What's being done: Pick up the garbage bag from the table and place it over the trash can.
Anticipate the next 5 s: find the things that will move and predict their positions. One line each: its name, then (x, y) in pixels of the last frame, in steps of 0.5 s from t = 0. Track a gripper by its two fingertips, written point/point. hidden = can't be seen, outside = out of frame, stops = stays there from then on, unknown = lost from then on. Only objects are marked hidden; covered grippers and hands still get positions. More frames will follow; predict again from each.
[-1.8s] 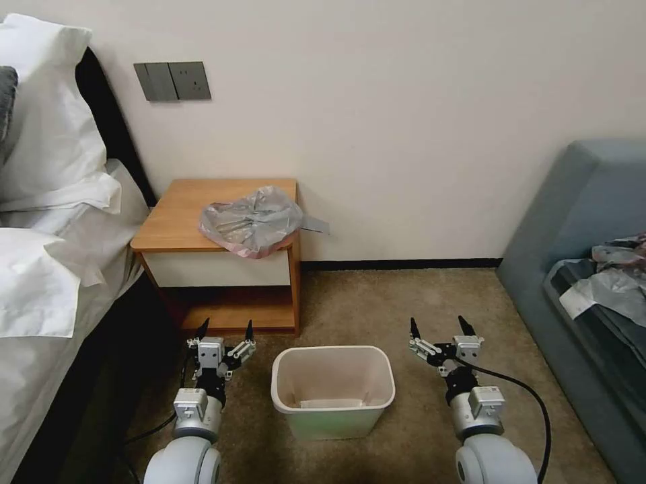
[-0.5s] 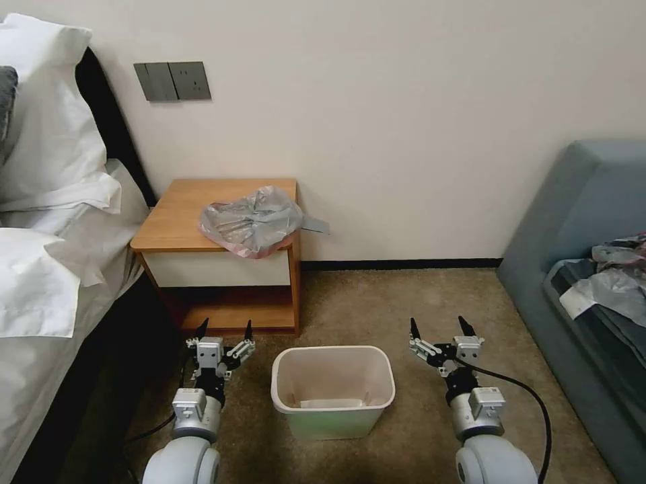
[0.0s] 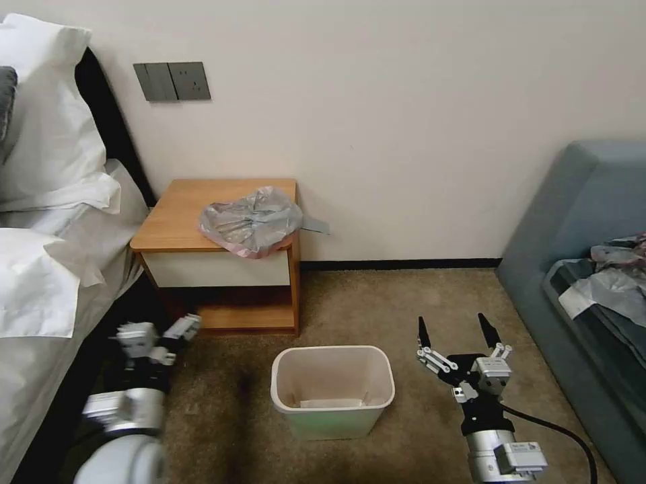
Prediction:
robot's left gripper: (145, 297)/(197, 290) (148, 307)/(199, 302) (156, 313)/(207, 312) (162, 316)/(212, 315) (156, 317)/(206, 314) (155, 322)/(205, 319) (150, 325)/(201, 322) (152, 329)/(203, 325) (148, 342)/(200, 337) (146, 356)/(199, 349) (143, 364)/(197, 357)
robot's right gripper: (479, 315)/(421, 318) (472, 299)/(418, 305) (435, 252)/(393, 279) (373, 231)/(348, 264) (363, 211)/(328, 231) (330, 219)/(299, 207) (348, 237)/(327, 212) (339, 250)/(320, 226) (334, 236)/(319, 212) (323, 240)/(308, 217) (316, 229)/(304, 211)

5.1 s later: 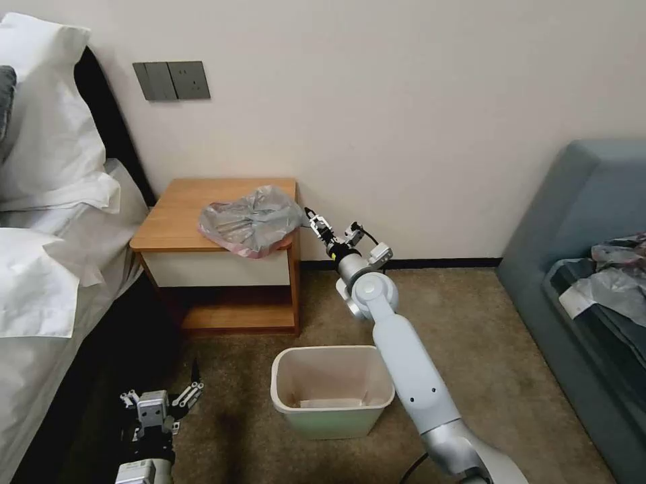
gray plastic garbage bag: (253, 222) (255, 221) (248, 226) (241, 252) (234, 279) (245, 322) (260, 368) (265, 390) (264, 394) (267, 395) (273, 395)
robot's left gripper: (142, 364)/(196, 358) (143, 363)/(197, 357) (143, 362)/(197, 356) (130, 353)/(184, 340) (124, 345)/(178, 331) (130, 344)/(182, 331) (135, 345)/(185, 332) (140, 341)/(190, 329) (146, 330)/(194, 320) (154, 332)/(202, 326) (192, 318)/(236, 320)
robot's right gripper: (316, 226)/(305, 210) (318, 217)/(315, 212) (311, 217)/(311, 217) (296, 229)/(296, 229) (302, 248)/(302, 247) (311, 283)/(311, 282) (328, 327)/(328, 326) (337, 353)/(337, 353) (339, 366)/(339, 366) (362, 380)/(345, 369) (414, 382)/(375, 363)

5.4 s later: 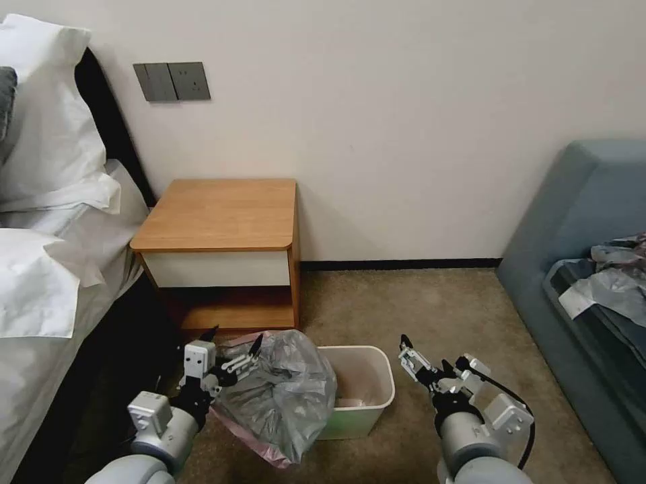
gray plastic garbage bag: (277, 395) (297, 398) (298, 398) (300, 397) (304, 395) (304, 389) (293, 387) (270, 366) (263, 354) stops
light green trash can: (332, 390) (332, 390) (332, 390) (332, 390) (332, 390) (331, 393) (323, 393) (300, 363) (295, 346) (295, 337) (297, 339)
robot's left gripper: (218, 324)/(264, 332) (237, 371)/(280, 380) (249, 361)/(291, 366) (259, 356)/(296, 356) (265, 362)/(299, 363) (278, 367)/(292, 367) (275, 370)/(276, 370) (246, 335)/(247, 335) (239, 310)/(241, 310) (241, 307)/(242, 307) (245, 309)/(247, 309)
robot's right gripper: (441, 361)/(402, 337) (451, 353)/(411, 328) (451, 354)/(411, 328) (453, 362)/(413, 334) (454, 364)/(414, 336) (459, 362)/(419, 334) (457, 361)/(416, 333) (426, 319)/(379, 316) (348, 297)/(310, 311) (312, 324)/(274, 336) (309, 318)/(272, 330)

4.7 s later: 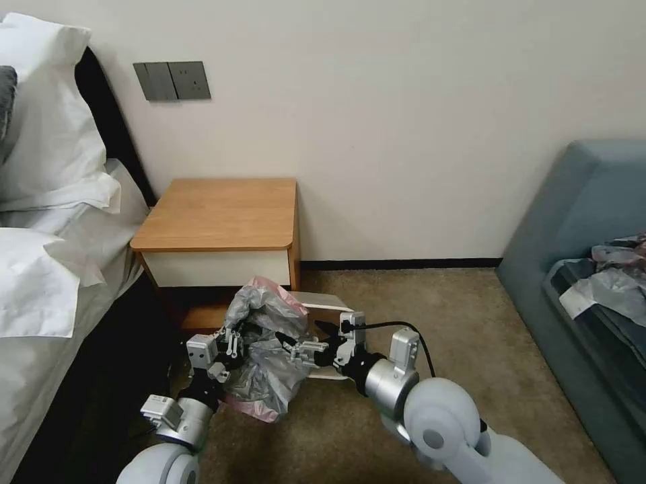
gray plastic garbage bag: (264, 349) (266, 351) (265, 350) (266, 349) (272, 347) (286, 342) (284, 336) (281, 330) (278, 324) stops
light green trash can: (296, 338) (298, 340) (297, 338) (294, 337) (294, 338) (299, 341) (292, 336) (287, 330) (284, 325) stops
robot's left gripper: (243, 307)/(244, 307) (245, 309)/(246, 309) (243, 308)/(244, 308) (242, 307)/(243, 307) (242, 309)/(244, 309) (242, 307)/(244, 307) (236, 303)/(238, 303) (231, 301)/(233, 301) (228, 294)/(230, 294) (231, 289)/(232, 289) (231, 287)/(233, 287)
robot's right gripper: (314, 324)/(277, 335) (305, 321)/(275, 331) (294, 323)/(285, 326) (292, 325)/(291, 325) (306, 305)/(306, 305) (336, 294)/(336, 294) (364, 293)/(354, 300) (373, 291)/(341, 310) (347, 328)/(310, 329) (331, 335)/(295, 340) (316, 338)/(284, 342)

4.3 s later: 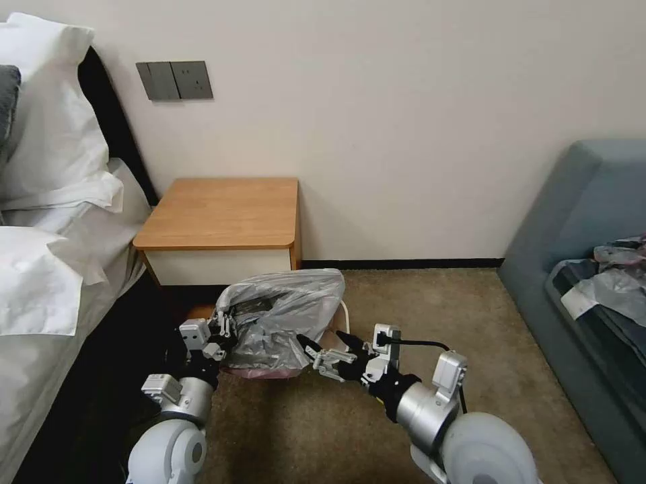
light green trash can: (284, 323) (283, 322) (282, 321) (281, 319) stops
robot's left gripper: (229, 290)/(230, 290) (232, 287)/(233, 287) (231, 286)/(233, 285) (227, 283)/(228, 282) (221, 278)/(222, 278) (218, 274)/(220, 273) (221, 275)/(223, 274) (218, 276)/(219, 276) (218, 275)/(220, 275) (224, 276)/(225, 276) (226, 277)/(228, 277)
robot's right gripper: (337, 333)/(300, 337) (321, 339)/(285, 344) (309, 338)/(289, 341) (300, 340)/(300, 340) (306, 340)/(306, 340) (314, 350)/(314, 350) (333, 348)/(317, 354) (333, 342)/(311, 351) (344, 316)/(309, 328) (336, 315)/(303, 326) (321, 315)/(303, 321)

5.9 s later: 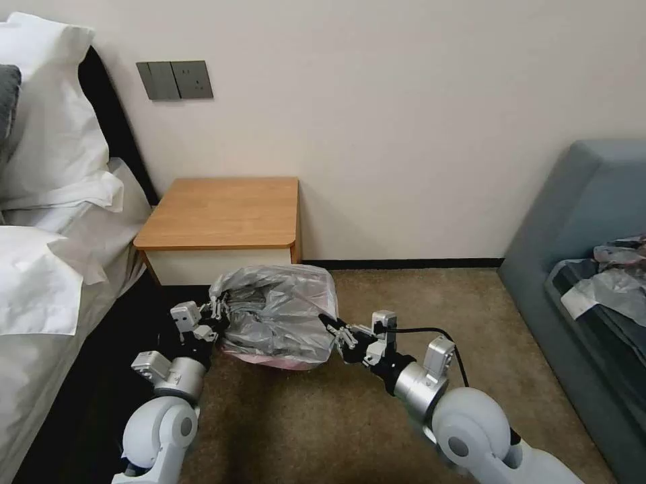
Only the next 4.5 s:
gray plastic garbage bag: (275, 316) (279, 312) (285, 308) (291, 307) (294, 307) (293, 307) (296, 307) (305, 310) (313, 314) (300, 312)
light green trash can: (275, 316) (278, 312) (284, 309) (291, 308) (294, 308) (293, 308) (296, 308) (305, 312) (313, 317) (300, 313)
robot's left gripper: (222, 277)/(223, 277) (219, 277)/(220, 277) (227, 279)/(229, 278) (246, 292)/(247, 292) (251, 301)/(253, 301) (259, 301)/(261, 301) (263, 300)/(265, 299) (273, 302)/(274, 302) (275, 297)/(277, 296) (252, 294)/(255, 293)
robot's right gripper: (321, 318)/(321, 318) (337, 311)/(337, 311) (347, 312)/(347, 312) (357, 295)/(352, 298) (374, 278)/(350, 292) (376, 287)/(346, 301) (348, 294)/(338, 293) (349, 301)/(348, 301) (358, 310)/(357, 310) (373, 304)/(361, 306)

